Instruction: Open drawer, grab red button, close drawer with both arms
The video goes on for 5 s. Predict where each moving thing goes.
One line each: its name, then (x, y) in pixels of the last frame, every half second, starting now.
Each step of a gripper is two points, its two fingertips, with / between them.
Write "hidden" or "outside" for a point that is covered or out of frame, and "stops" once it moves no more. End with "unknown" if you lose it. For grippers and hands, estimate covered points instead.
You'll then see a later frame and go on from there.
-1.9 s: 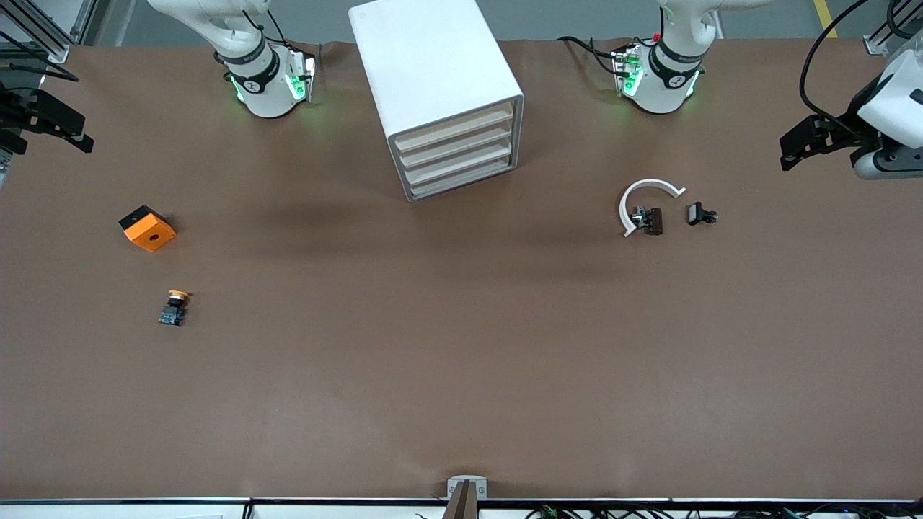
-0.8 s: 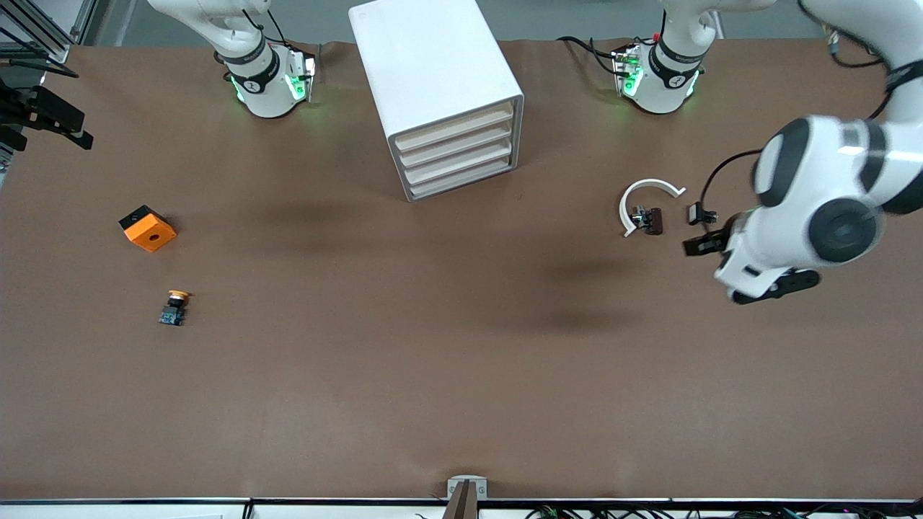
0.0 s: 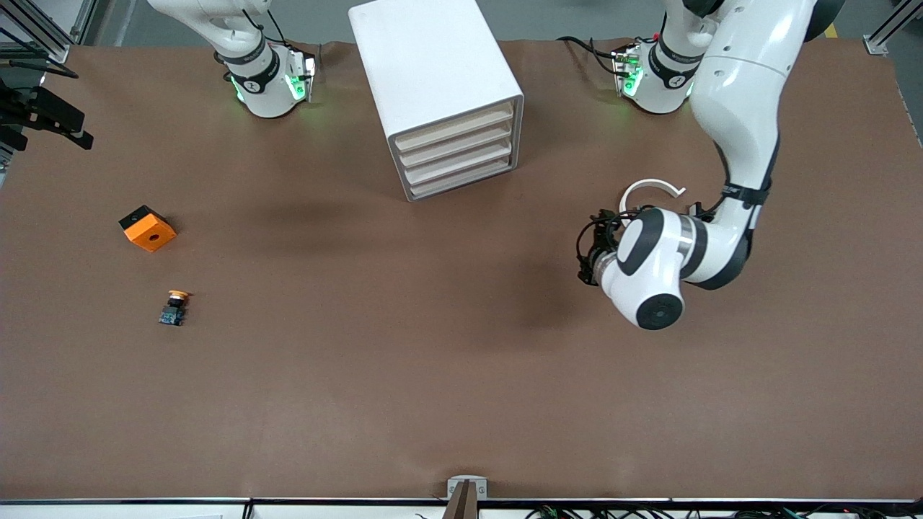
white drawer: (441, 105) (441, 105) (441, 105) (441, 105) (442, 108) (448, 127) (457, 149) (463, 163) stops
red push button: hidden hidden hidden hidden hidden (451, 144) (460, 163) (466, 176) stops
robot's left gripper: (581, 253)/(593, 216) (512, 218)/(514, 184) (482, 193)/(481, 165) (469, 161)/(468, 136) (465, 143)/(464, 135) (476, 161)/(475, 157) (492, 193)/(491, 188) (516, 243)/(515, 214) (573, 292)/(586, 249) (643, 295)/(677, 265) (689, 295)/(732, 271)
robot's right gripper: (28, 145)/(89, 144) (25, 145)/(86, 144) (24, 145)/(86, 144) (25, 146)/(86, 145) (24, 146)/(86, 146) (24, 147)/(86, 146) (36, 165)/(95, 164) (46, 205)/(102, 206) (99, 198)/(146, 214) (250, 160)/(291, 189) (377, 153)/(411, 182)

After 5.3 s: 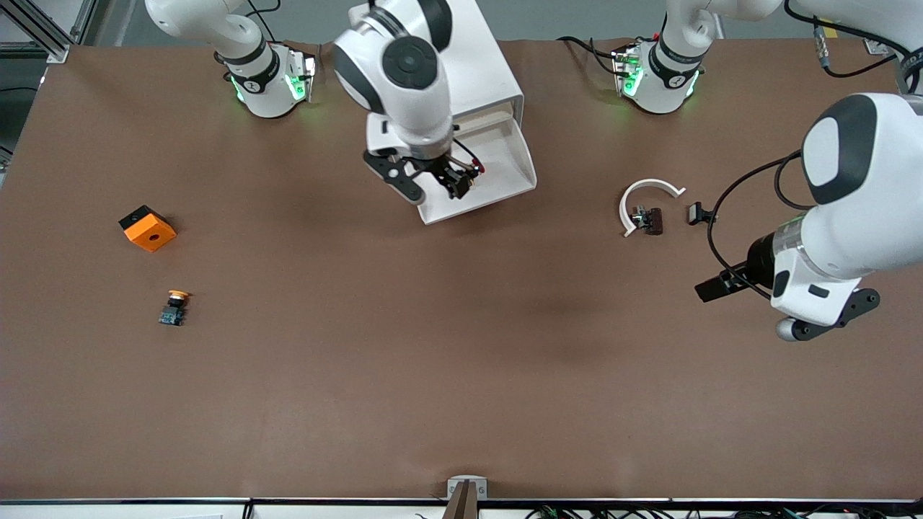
white drawer: (463, 163) (463, 163) (463, 163) (463, 163) (463, 163) (463, 163) (463, 163) (463, 163) (463, 163) (456, 144) (448, 122)
red push button: (466, 176) hidden hidden hidden hidden hidden (359, 229) (280, 264) (235, 284) (229, 293) (228, 301)
robot's left gripper: (700, 291)/(745, 269) (679, 281)/(720, 263) (651, 268)/(691, 250) (642, 268)/(682, 249) (634, 271)/(673, 253) (631, 272)/(670, 254) (593, 273)/(633, 259) (530, 253)/(567, 237) (493, 214)/(529, 197) (469, 184)/(505, 168) (458, 156)/(493, 140)
robot's right gripper: (419, 166)/(452, 193) (438, 173)/(470, 198) (447, 172)/(480, 195) (450, 175)/(478, 195) (458, 182)/(472, 192) (444, 189)/(459, 201) (351, 236)/(370, 244) (271, 275)/(289, 280) (219, 294)/(236, 299) (213, 308)/(229, 312) (210, 316)/(227, 319)

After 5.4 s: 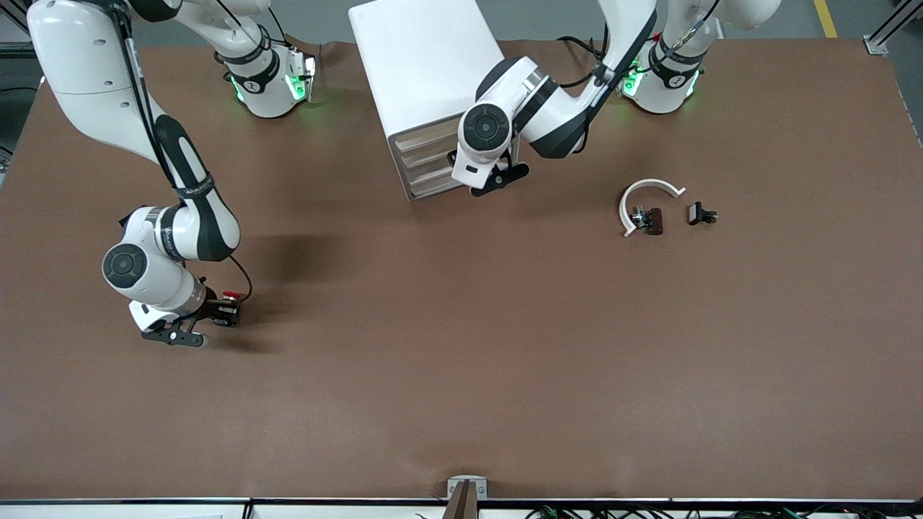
robot's left gripper: (460, 156)/(494, 140) (507, 217)/(543, 197) (618, 252)/(662, 234) (703, 249)/(754, 235) (753, 195)/(811, 187) (771, 169)/(832, 166) (777, 146)/(841, 144) (776, 147)/(839, 145) (774, 155)/(836, 153) (775, 157)/(837, 155) (776, 161)/(839, 159)
robot's right gripper: (216, 317)/(232, 319) (209, 314)/(225, 317) (206, 308)/(231, 313) (173, 299)/(214, 304) (129, 269)/(176, 271) (78, 241)/(132, 240) (52, 221)/(110, 219) (54, 216)/(111, 216) (47, 211)/(103, 211) (23, 201)/(82, 201) outside/(58, 167)

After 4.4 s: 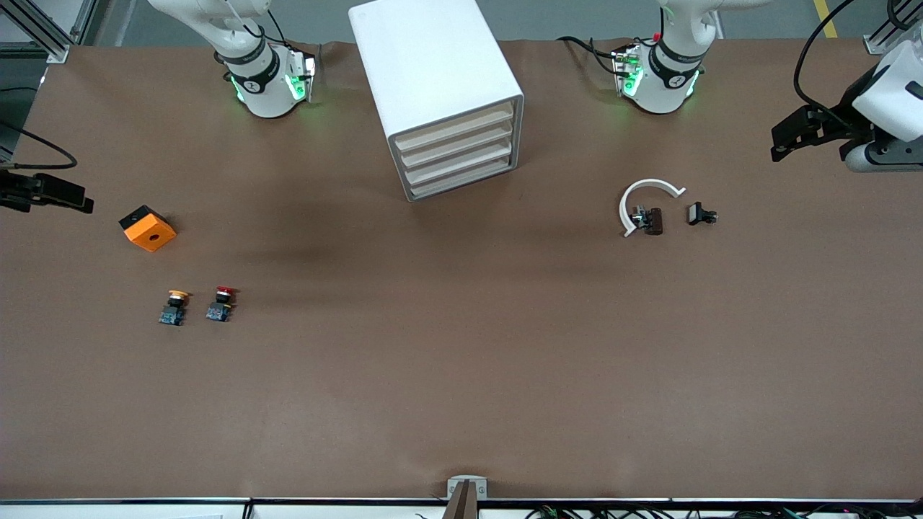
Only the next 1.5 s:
robot's right gripper: (32, 206)/(90, 207) outside/(61, 176) (5, 150)/(67, 152) (13, 144)/(74, 145)

